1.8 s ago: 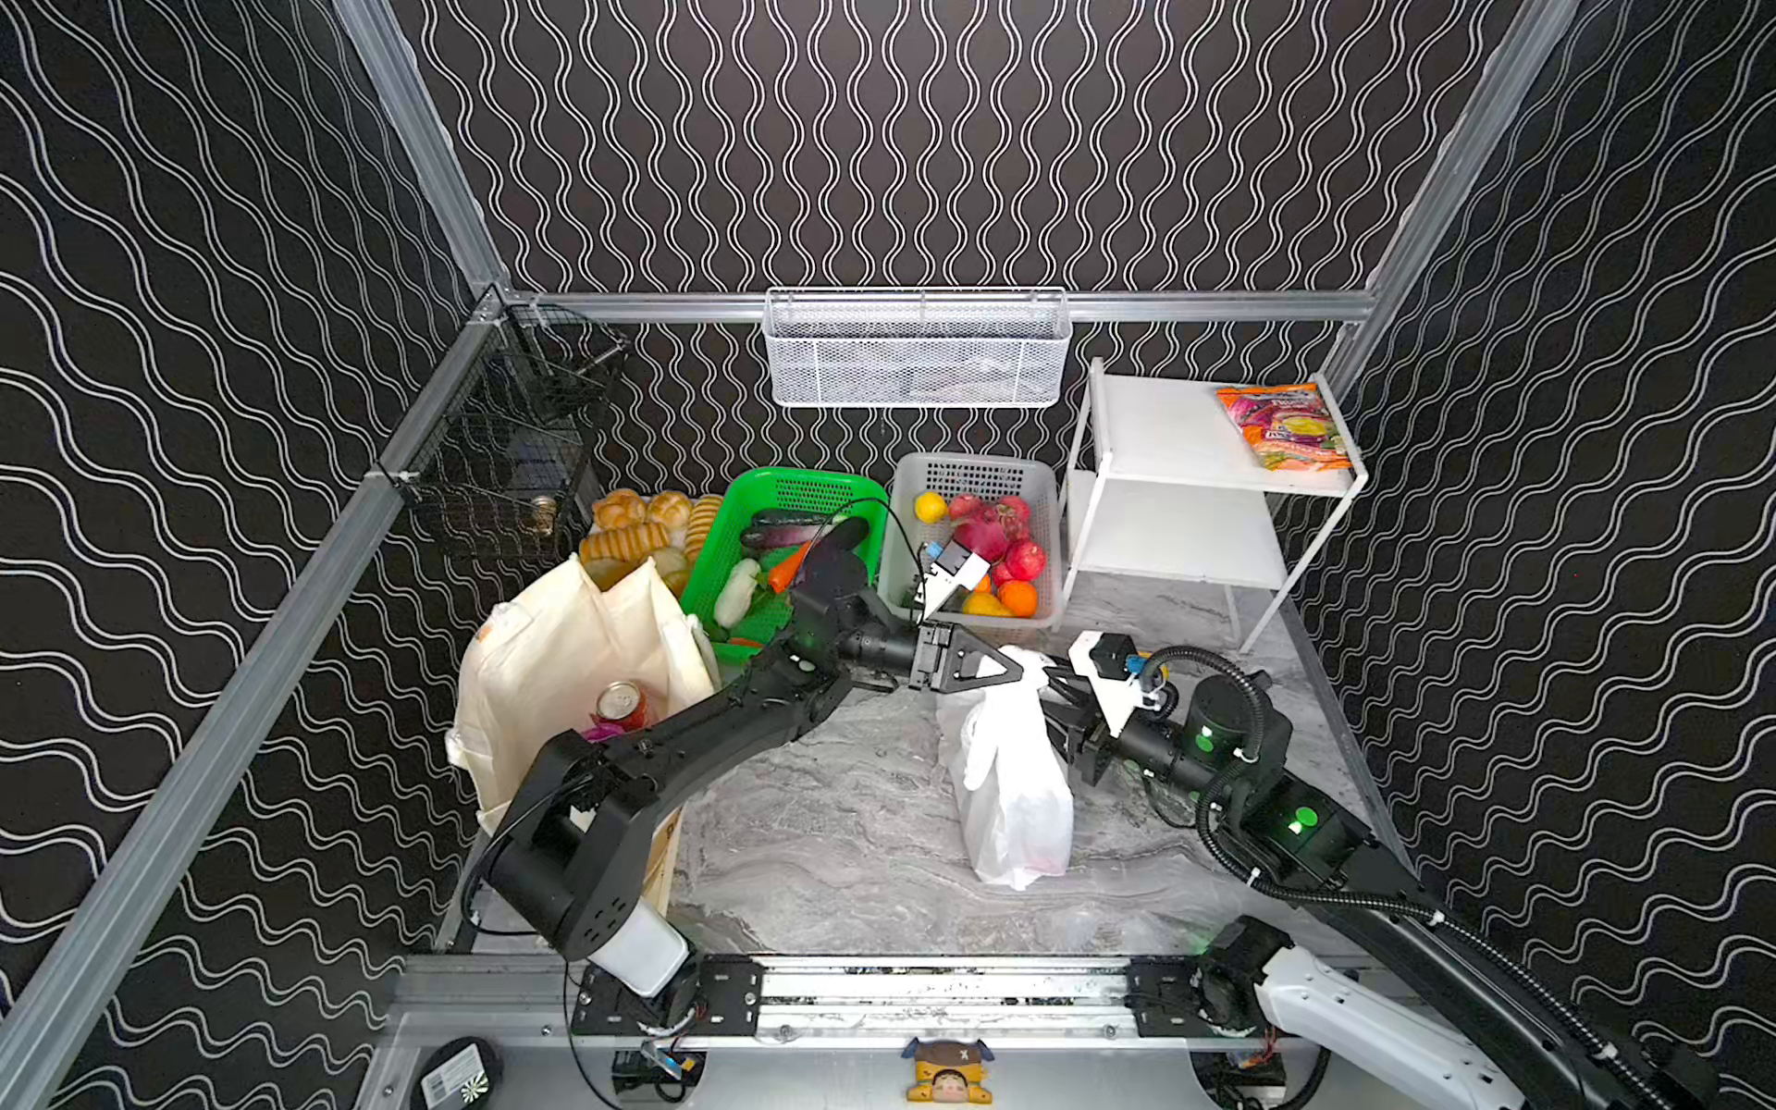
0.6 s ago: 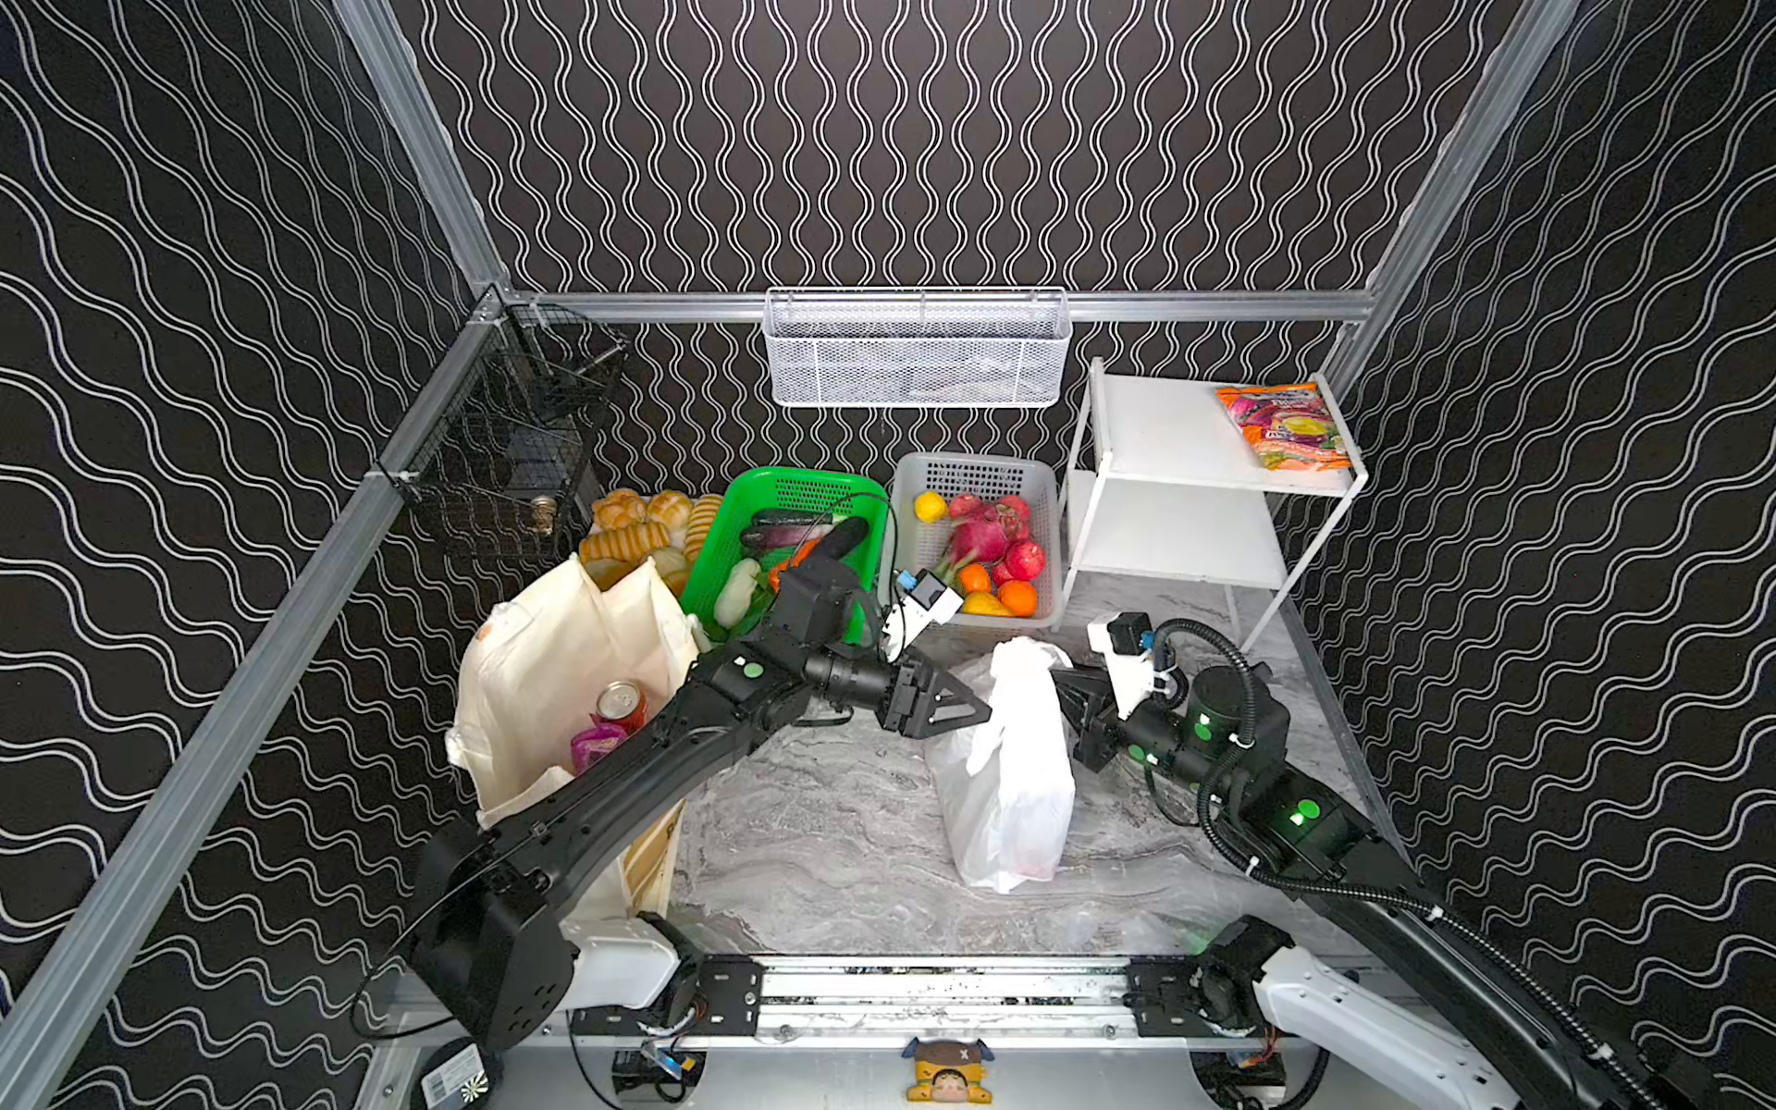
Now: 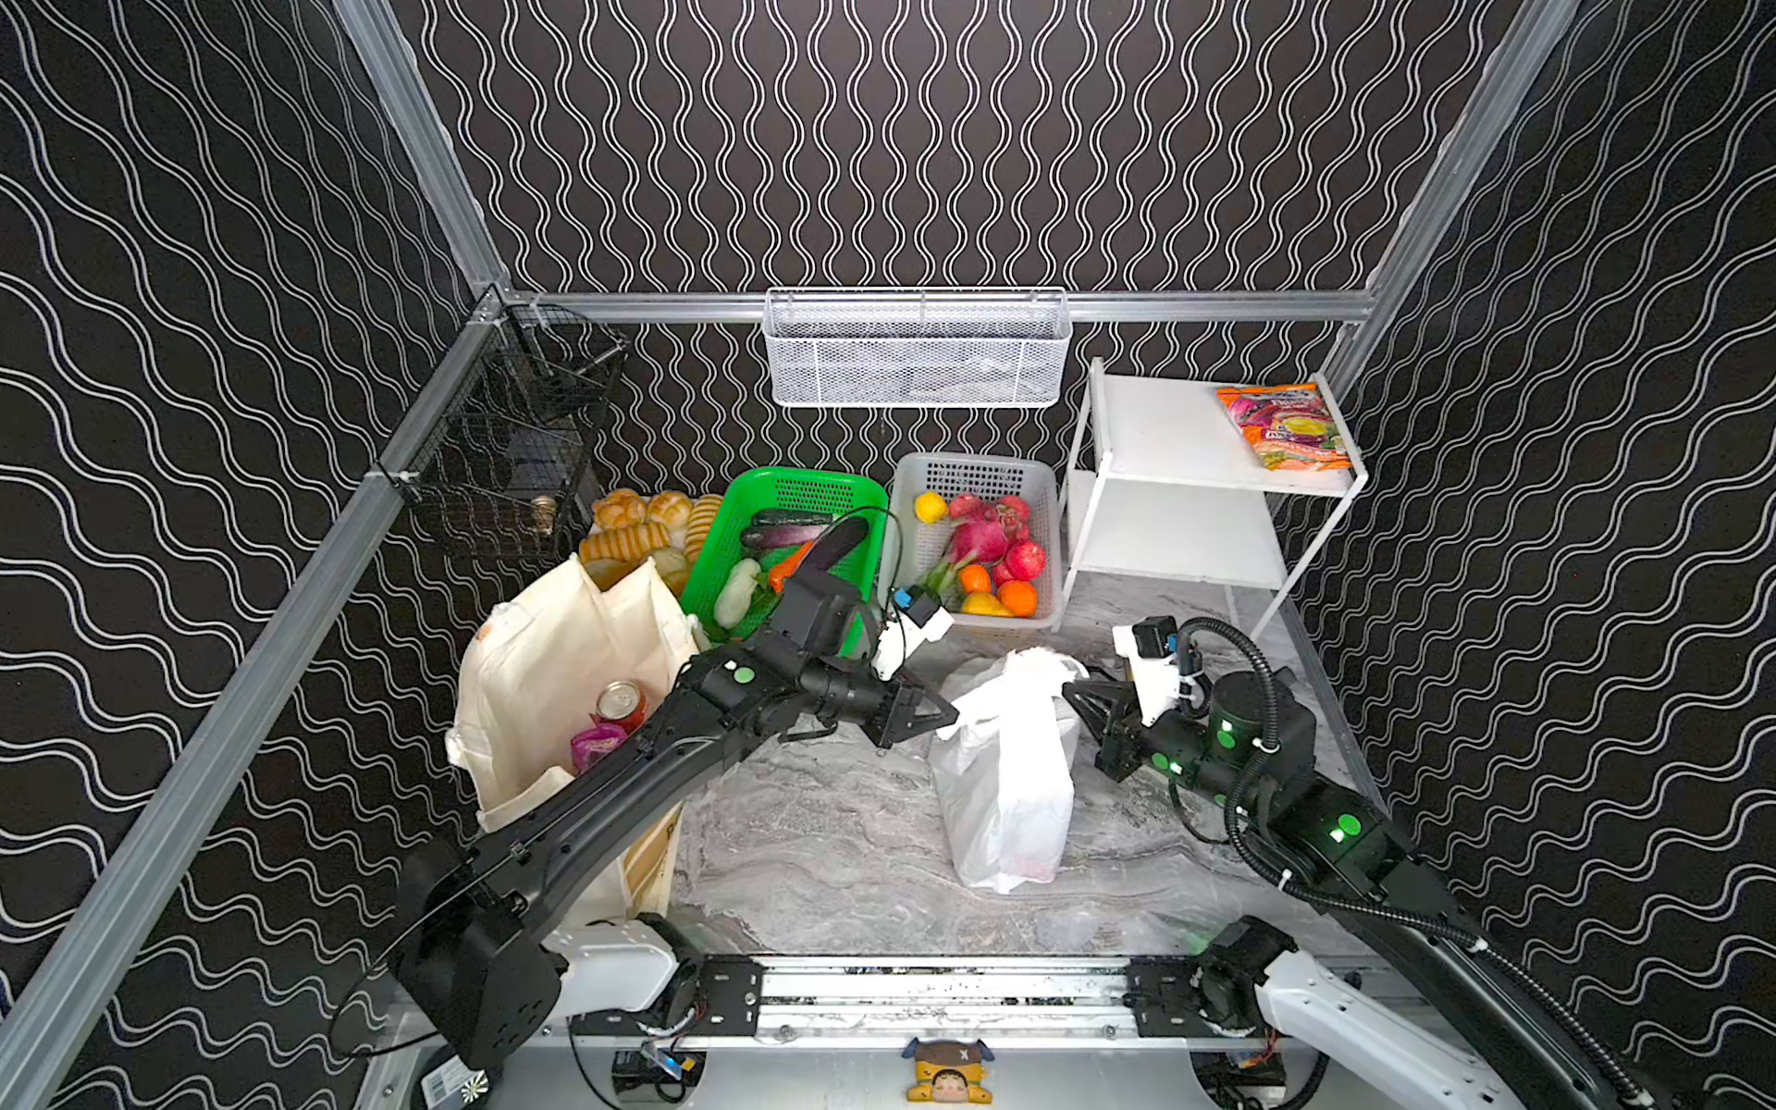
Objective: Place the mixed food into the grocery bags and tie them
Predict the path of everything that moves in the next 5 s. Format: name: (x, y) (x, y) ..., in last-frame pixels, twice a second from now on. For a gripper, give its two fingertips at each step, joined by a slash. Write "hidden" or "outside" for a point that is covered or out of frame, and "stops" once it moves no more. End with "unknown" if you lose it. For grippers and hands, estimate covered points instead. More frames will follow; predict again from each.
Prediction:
robot's left gripper: (955, 715)/(956, 716) (897, 698)/(898, 698) (893, 720)/(894, 720) (900, 723)/(901, 723) (900, 722)/(901, 722) (903, 721)/(904, 722) (897, 716)/(898, 717) (883, 715)/(884, 716) (857, 747)/(858, 747) (872, 744)/(872, 744) (835, 743)/(836, 743)
robot's right gripper: (1067, 685)/(1068, 684) (1107, 682)/(1108, 681) (1065, 705)/(1079, 699) (1010, 717)/(1023, 707) (1021, 718)/(1031, 713) (1017, 717)/(1018, 716) (1059, 701)/(1059, 701) (1085, 694)/(1085, 694) (1084, 704)/(1100, 708) (1071, 700)/(1077, 706) (1111, 694)/(1111, 694)

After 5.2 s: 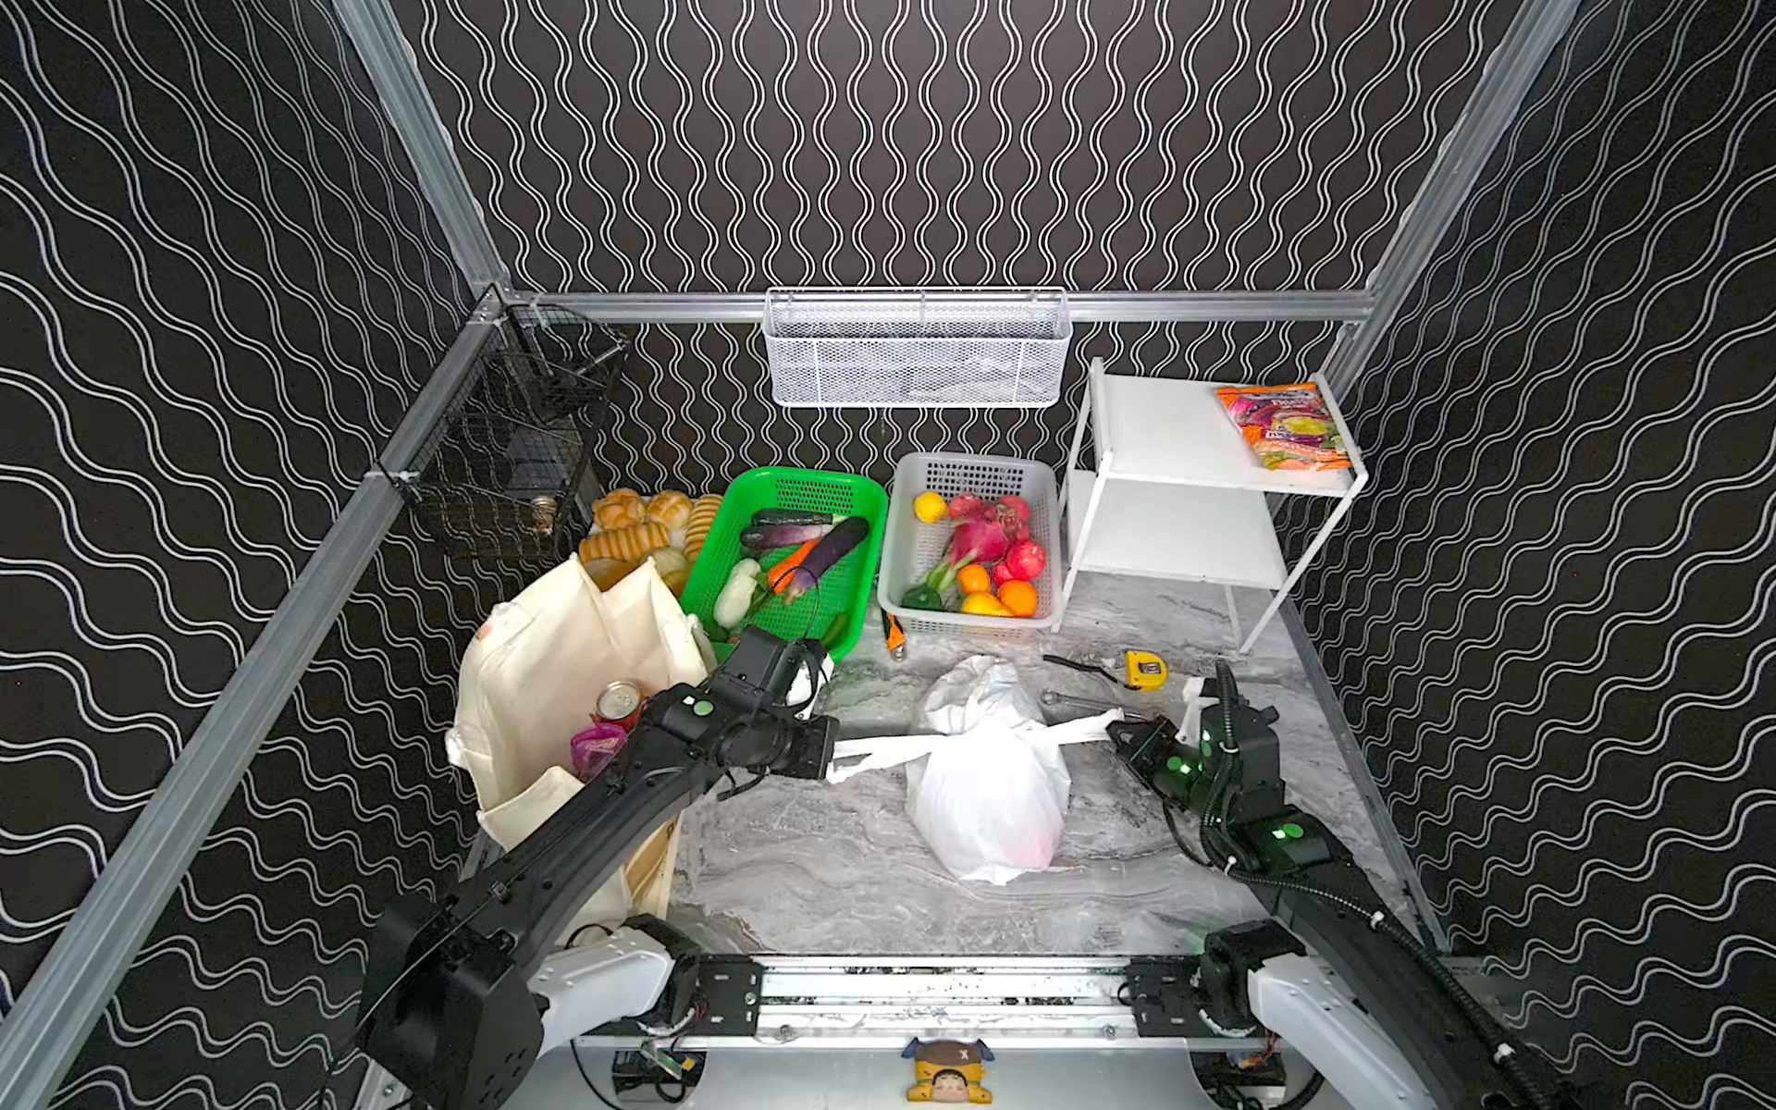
robot's left gripper: (828, 752)/(829, 752) (836, 754)/(837, 755) (820, 757)/(821, 758) (820, 748)/(821, 748) (833, 752)/(843, 753) (853, 759)/(855, 759) (834, 758)/(835, 758) (883, 695)/(923, 712) (965, 689)/(1022, 737) (977, 723)/(1026, 774) (997, 765)/(999, 767)
robot's right gripper: (1113, 715)/(1113, 716) (1080, 696)/(1089, 723) (1103, 685)/(1104, 685) (1111, 689)/(1121, 706) (1081, 720)/(1085, 748) (1058, 716)/(1058, 716) (1084, 735)/(1084, 735) (1112, 703)/(1134, 734) (1131, 713)/(1162, 745) (1113, 720)/(1146, 748) (1114, 712)/(1145, 741)

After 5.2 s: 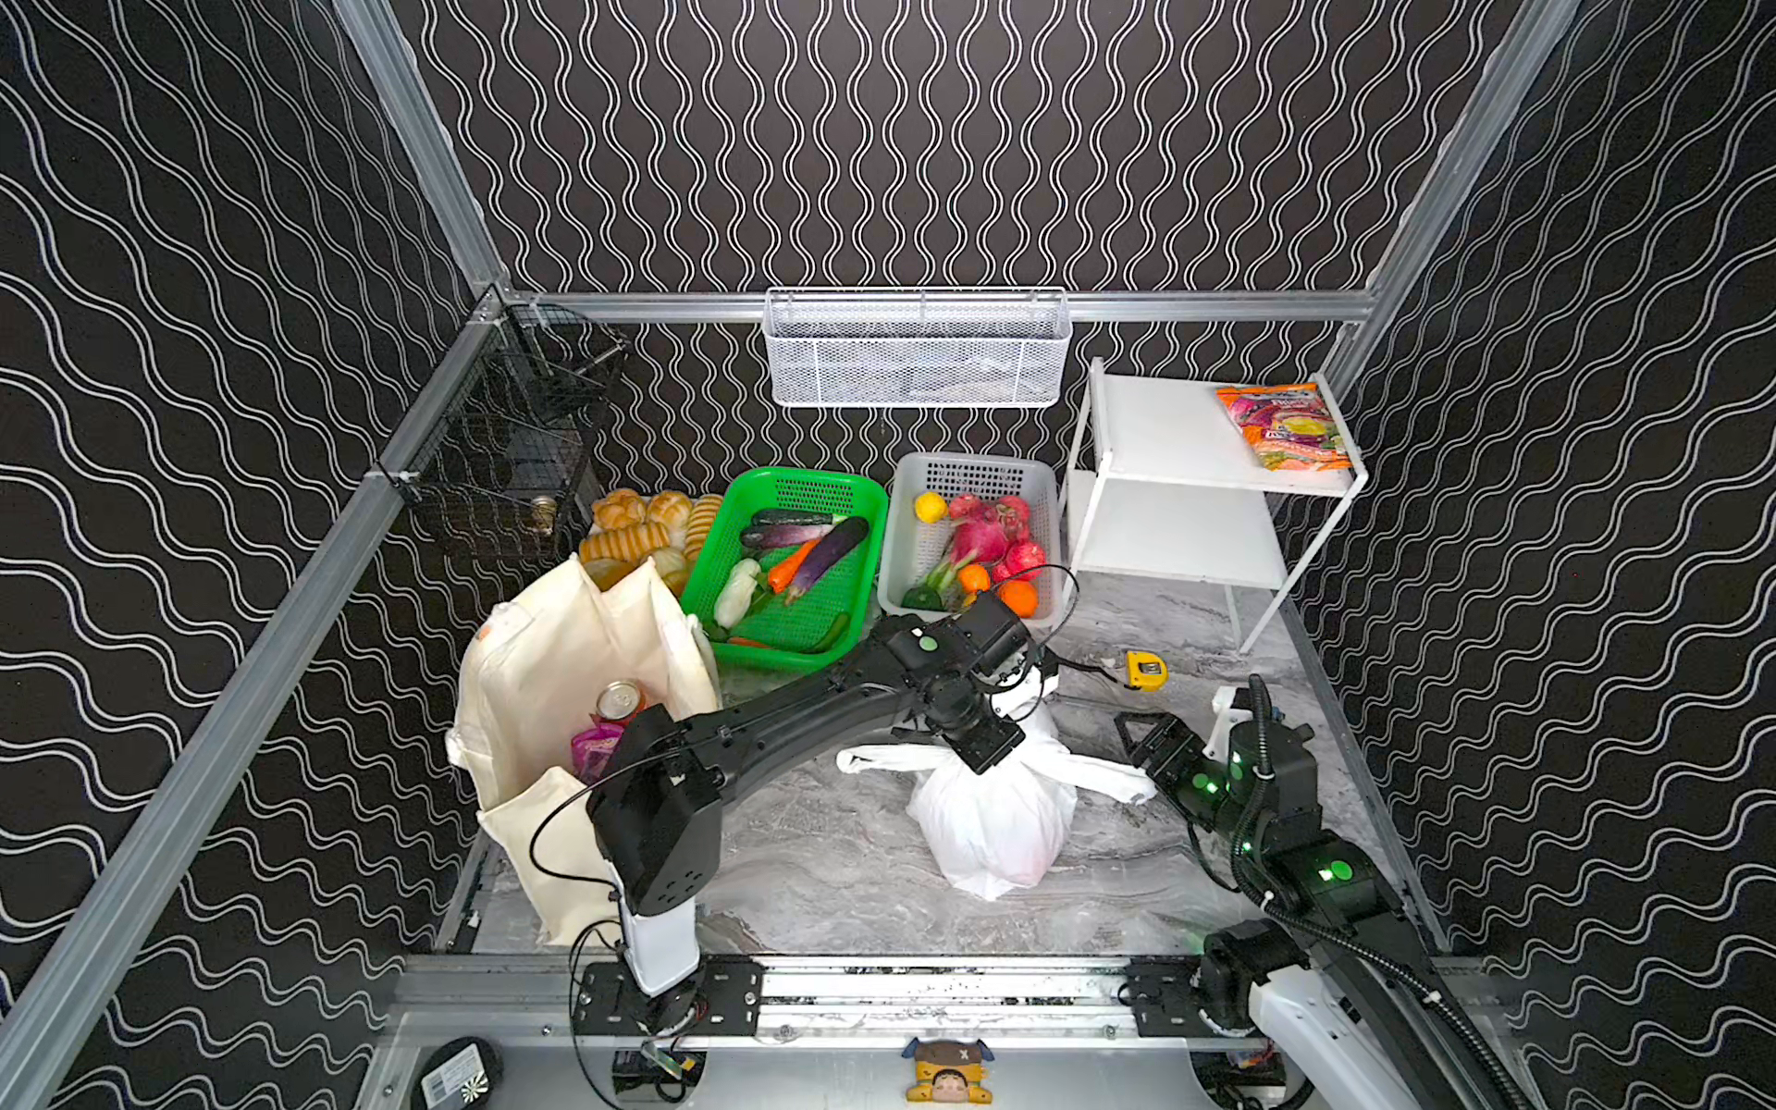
white plastic bag: (993, 791) (910, 691) (766, 547) (654, 586) (541, 624) (620, 683) (616, 695) (611, 702) (604, 702) stops
robot's left gripper: (1001, 754)/(1003, 757) (985, 667)/(987, 670) (726, 507)/(730, 509) (553, 545)/(558, 546) (543, 581)/(548, 581) (572, 667)/(577, 666) (552, 703)/(594, 681) (563, 715)/(582, 701) (523, 719)/(553, 695) (516, 644)/(579, 603) (602, 562)/(669, 537)
robot's right gripper: (1119, 713)/(1150, 741) (1138, 707)/(1171, 733) (1134, 683)/(1167, 698) (1125, 677)/(1158, 692) (1115, 671)/(1146, 685) (1112, 667)/(1143, 681) (1114, 669)/(1147, 683) (1114, 673)/(1149, 686) (1120, 672)/(1156, 684) (1131, 672)/(1169, 684) (1142, 668)/(1182, 679)

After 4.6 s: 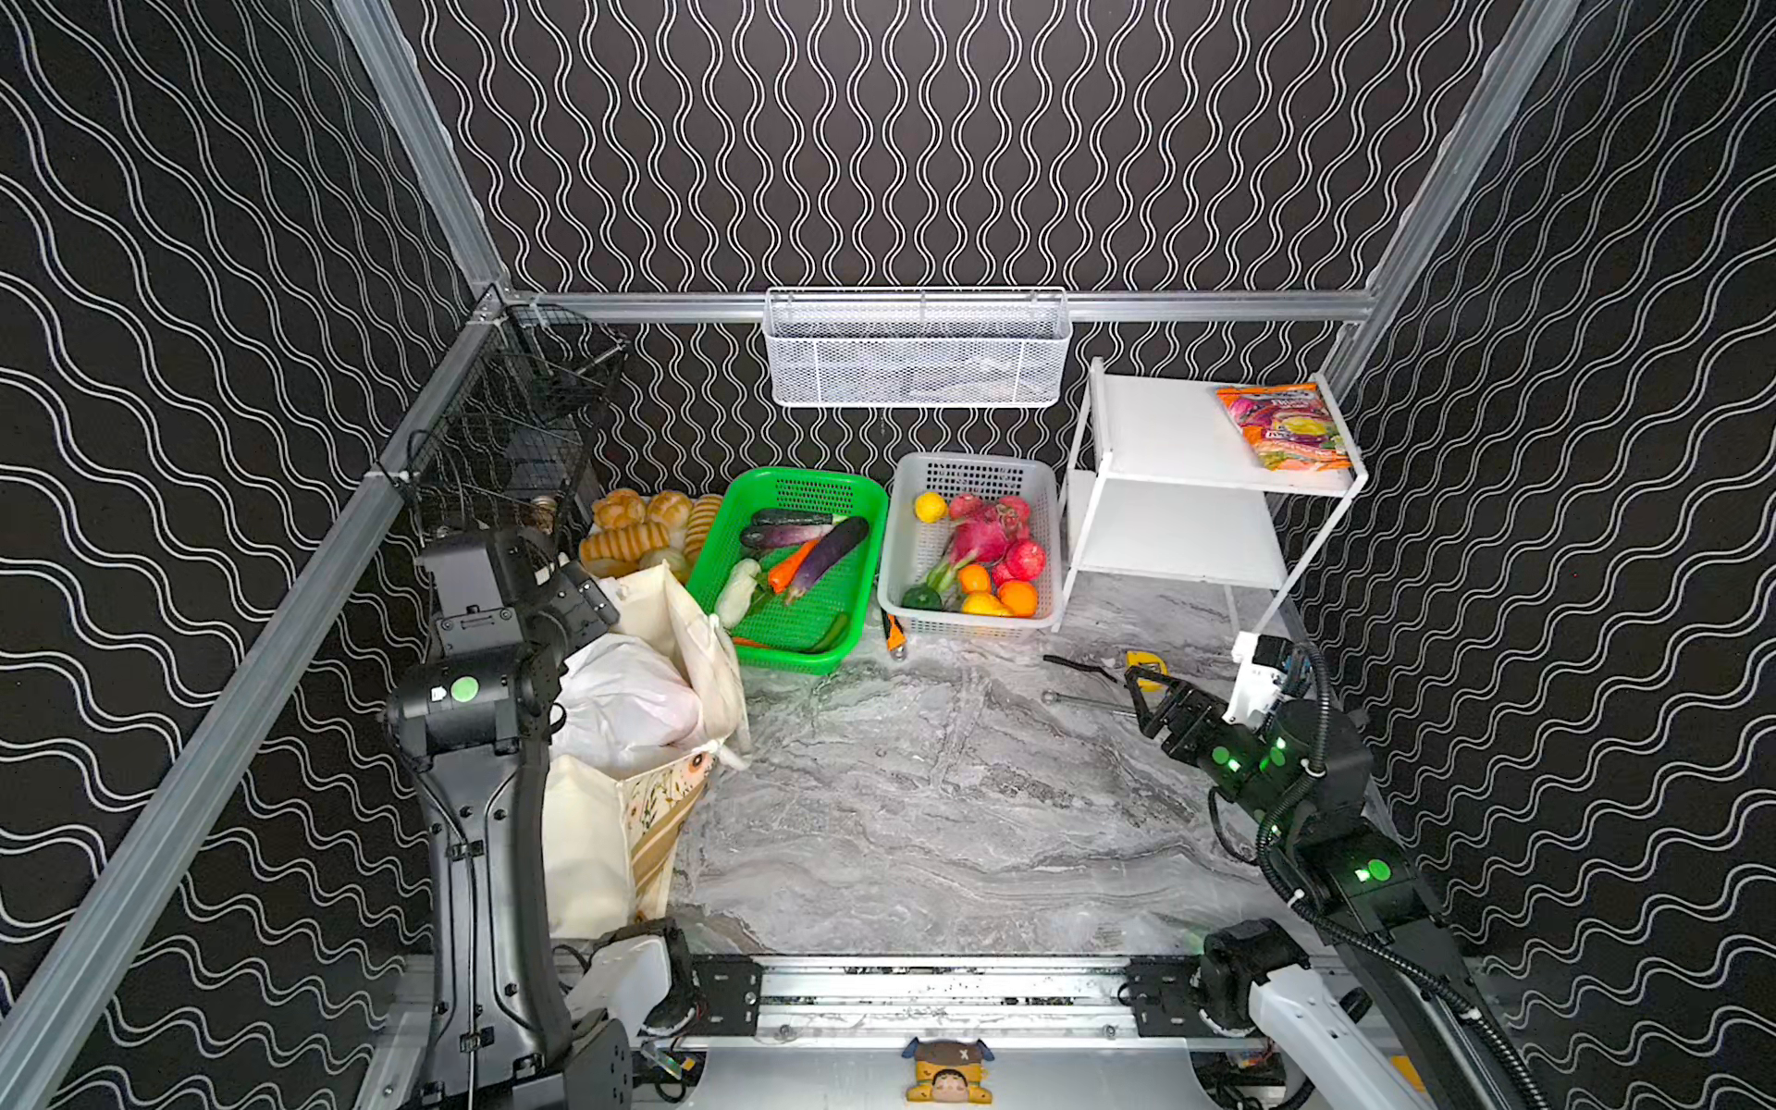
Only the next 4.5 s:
white plastic bag: (597, 699) (594, 698) (591, 697) (591, 697) (544, 697) stops
cream canvas tote bag: (591, 741) (590, 740) (588, 738) (588, 738) (548, 729) (535, 728) stops
robot's left gripper: (522, 629)/(587, 588) (649, 551)/(715, 534) (913, 636)/(968, 666) (884, 751)/(935, 778) (684, 724)/(750, 714) (674, 705)/(735, 688) (781, 699)/(845, 711) (704, 666)/(772, 673) (689, 681)/(755, 687) (683, 665)/(749, 667)
robot's right gripper: (1133, 672)/(1170, 683) (1144, 667)/(1185, 678) (1153, 665)/(1196, 677) (1147, 665)/(1191, 679) (1129, 659)/(1171, 675) (1138, 656)/(1184, 671) (1171, 672)/(1236, 689) (1161, 672)/(1225, 682) (1151, 654)/(1219, 661) (1167, 647)/(1237, 663)

